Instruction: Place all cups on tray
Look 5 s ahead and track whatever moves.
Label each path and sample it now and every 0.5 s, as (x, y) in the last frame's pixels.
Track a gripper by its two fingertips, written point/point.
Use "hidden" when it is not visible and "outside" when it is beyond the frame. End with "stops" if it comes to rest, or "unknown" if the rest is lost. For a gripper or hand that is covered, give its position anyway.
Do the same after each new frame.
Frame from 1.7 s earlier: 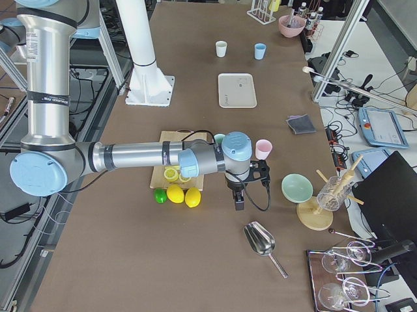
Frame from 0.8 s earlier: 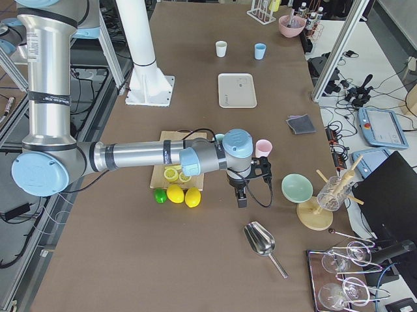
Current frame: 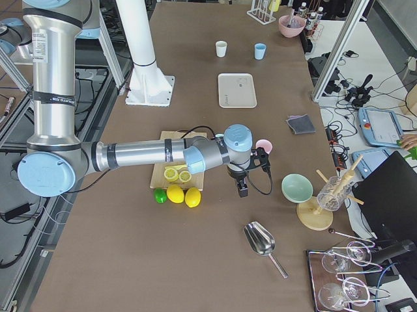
green cup: (220, 144) (220, 144) (220, 144) (220, 144) (220, 144) (220, 144) (224, 129) (229, 114) (234, 102) (234, 98) (233, 95)
cream cup: (221, 49) (221, 49) (221, 49) (221, 49) (221, 49) (221, 49) (221, 49) (221, 49) (221, 49) (224, 52) (227, 57)
robot's left gripper: outside/(230, 2) outside/(230, 4) (236, 0)/(232, 5) (236, 3)/(232, 7) (236, 3)/(232, 7) (235, 3)/(232, 7) (232, 11)/(231, 15) (225, 30)/(225, 35) (220, 39)/(220, 44) (222, 46)/(222, 46) (227, 57)/(227, 57)
robot's right gripper: (235, 173)/(241, 193) (232, 164)/(239, 182) (227, 149)/(232, 167) (224, 138)/(226, 152) (223, 140)/(225, 153) (222, 141)/(223, 152) (224, 139)/(224, 139) (232, 114)/(232, 115) (236, 103)/(236, 104) (236, 97)/(236, 98) (232, 97)/(232, 98)

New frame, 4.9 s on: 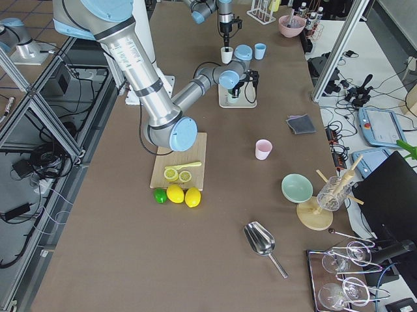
pink cup: (263, 150) (263, 150) (263, 150) (263, 150) (263, 150) (263, 150) (262, 148) (260, 128) (257, 109) (255, 96) (252, 96)
cream cup: (227, 55) (226, 62) (226, 70) (225, 77) (225, 77) (225, 77) (225, 77) hidden hidden hidden hidden
blue cup: (260, 51) (260, 51) (260, 51) (260, 51) (260, 51) (260, 51) (260, 51) (260, 51) (260, 51) (258, 53) (252, 59)
robot's left gripper: (227, 54)/(227, 54) (224, 67)/(224, 67) (225, 71)/(225, 71) (228, 68)/(228, 71) (236, 57)/(236, 63) (241, 49)/(241, 56) (251, 33)/(250, 41) (259, 35)/(258, 42) (260, 39)/(260, 45) (260, 44)/(260, 44) (258, 49)/(258, 49)
robot's right gripper: (233, 97)/(233, 98) (236, 93)/(236, 99) (252, 104)/(253, 118) (265, 135)/(266, 151) (267, 147)/(267, 162) (263, 147)/(263, 162) (259, 150)/(259, 159) (262, 135)/(262, 136) (260, 109)/(260, 110) (250, 95)/(250, 95) (245, 93)/(245, 94)

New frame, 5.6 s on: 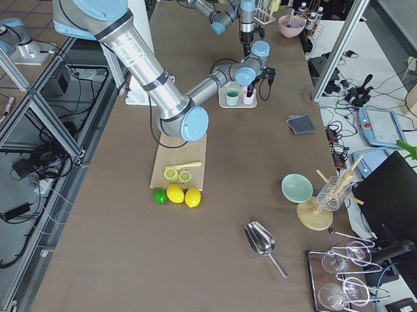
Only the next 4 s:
blue cup: (245, 66) (241, 72) (238, 75) stops
robot's left gripper: (243, 62)/(243, 63) (240, 65)/(240, 67) (251, 34)/(250, 40) (254, 10)/(251, 17) (248, 3)/(245, 9) (243, 3)/(240, 10) (243, 3)/(240, 10) (247, 3)/(243, 9) (247, 3)/(243, 9)
robot's right gripper: (252, 86)/(250, 96) (257, 90)/(255, 104) (264, 102)/(262, 117) (265, 140)/(266, 157) (249, 183)/(252, 203) (246, 190)/(249, 211) (246, 190)/(249, 210) (247, 184)/(251, 204) (247, 183)/(250, 204)

